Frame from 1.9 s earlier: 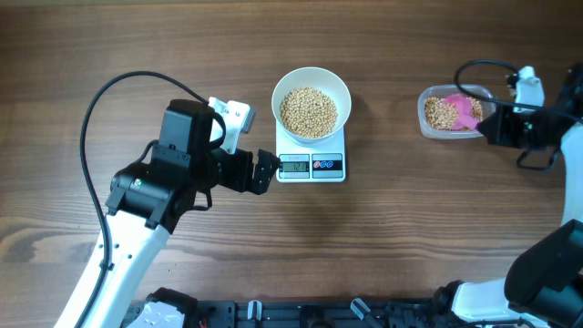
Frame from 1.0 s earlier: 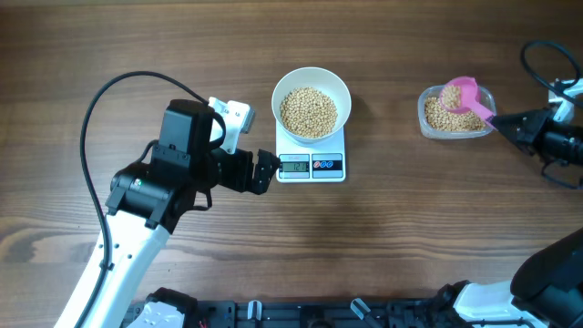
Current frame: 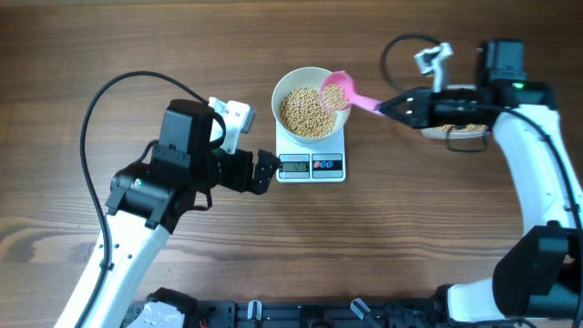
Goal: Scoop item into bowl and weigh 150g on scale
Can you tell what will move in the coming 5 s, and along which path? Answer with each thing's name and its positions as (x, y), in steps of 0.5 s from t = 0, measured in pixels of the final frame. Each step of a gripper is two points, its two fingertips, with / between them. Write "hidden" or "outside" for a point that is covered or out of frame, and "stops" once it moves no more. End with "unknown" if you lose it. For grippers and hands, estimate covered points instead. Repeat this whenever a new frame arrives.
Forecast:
pink plastic scoop: (343, 94) (331, 85) (328, 81) (323, 81) (344, 82) (401, 89) (458, 96) (486, 102) (472, 106) (459, 109) (451, 110)
robot's right gripper: (379, 109)/(379, 109) (351, 100)/(352, 100) (355, 99)/(356, 99) (349, 101)/(349, 100) (345, 100)/(346, 100) (417, 66)/(418, 66) (499, 109)/(500, 109) (494, 120)/(494, 120) (480, 125)/(481, 125) (465, 132)/(466, 132) (460, 131)/(460, 131)

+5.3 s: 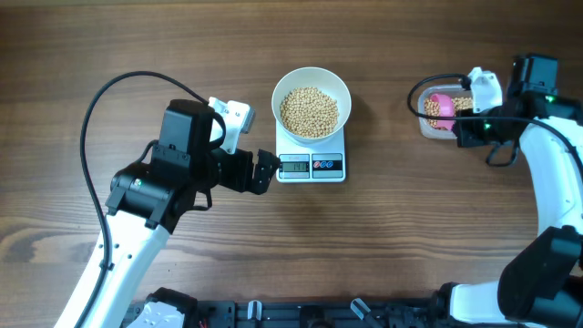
pink plastic scoop: (445, 112) (455, 111) (467, 108) (467, 105) (451, 87) (408, 76) (350, 75) (332, 76) (322, 82) stops
robot's right gripper: (455, 129)/(456, 129) (466, 131)/(466, 131) (488, 128)/(488, 128) (490, 129)/(491, 129) (483, 117)/(483, 117) (439, 105)/(439, 105) (370, 102)/(370, 102) (361, 97)/(361, 97) (347, 103)/(347, 103) (346, 103)/(346, 103) (352, 101)/(352, 101)

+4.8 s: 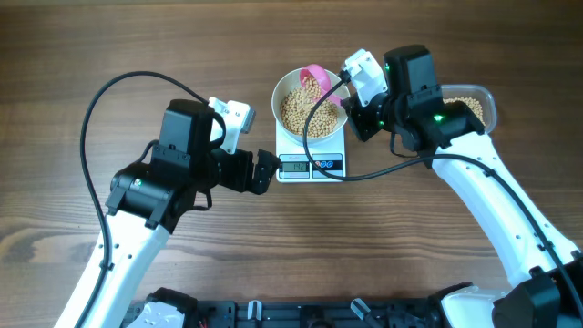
pink plastic scoop: (318, 85) (327, 82) (323, 84) (323, 82) (336, 65) (395, 51) (452, 65) (494, 95) (486, 96) (479, 96) (458, 83)
robot's right gripper: (346, 103)/(347, 103) (354, 102)/(354, 101) (349, 104)/(349, 104) (345, 106)/(345, 105) (361, 90)/(362, 90) (422, 72)/(422, 72) (484, 97)/(485, 97) (510, 122)/(510, 122) (499, 117)/(499, 117) (489, 115)/(490, 115) (477, 107)/(477, 107)

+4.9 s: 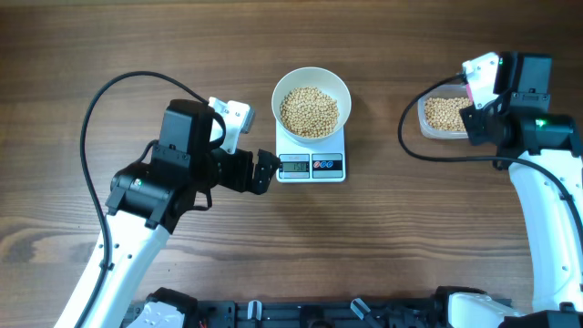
pink plastic scoop: (473, 93) (401, 46) (409, 11) (408, 3) (386, 15) (350, 50) (320, 81) (319, 94) (316, 104) (309, 111) (306, 114)
robot's right gripper: (488, 109)/(488, 109) (425, 73)/(425, 73) (434, 36)/(434, 36) (431, 30)/(431, 30) (391, 48)/(391, 48) (363, 81)/(364, 81) (351, 100)/(351, 100) (346, 110)/(347, 110) (343, 123)/(343, 123) (336, 128)/(336, 127) (328, 131)/(329, 131)

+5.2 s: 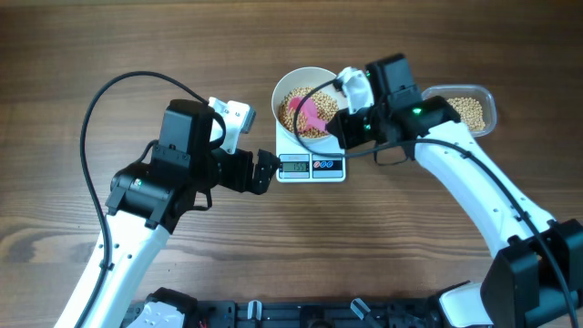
pink plastic scoop: (306, 114) (324, 89) (342, 64) (334, 63) (328, 63) (327, 70) (327, 76) (325, 82) (321, 84) (317, 85) (313, 85)
robot's right gripper: (331, 127)/(331, 126) (352, 100)/(352, 100) (376, 83)/(376, 83) (379, 74)/(379, 74) (361, 87)/(362, 86) (351, 95)/(351, 95) (355, 97)/(355, 97) (354, 103)/(355, 102) (351, 103)/(352, 103) (344, 105)/(344, 105) (343, 105)/(343, 105)

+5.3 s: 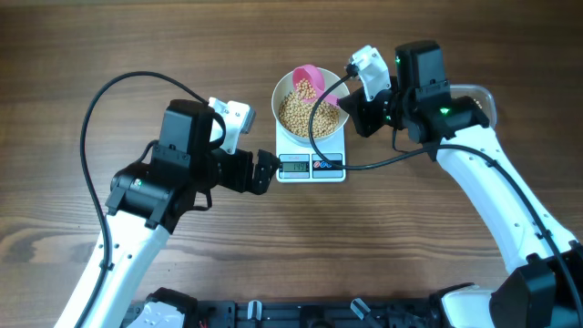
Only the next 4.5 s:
pink plastic scoop: (312, 85) (312, 85) (313, 85) (324, 80) (349, 66) (375, 53) (425, 58) (479, 92) (477, 116) (469, 114)
robot's right gripper: (343, 103)/(343, 102) (345, 102)/(345, 102) (344, 101)/(345, 101) (344, 102)/(345, 101) (344, 101)/(344, 101) (369, 85)/(369, 85) (462, 76)/(462, 76) (506, 133)/(506, 133) (496, 130)/(496, 131) (482, 122)/(482, 123)

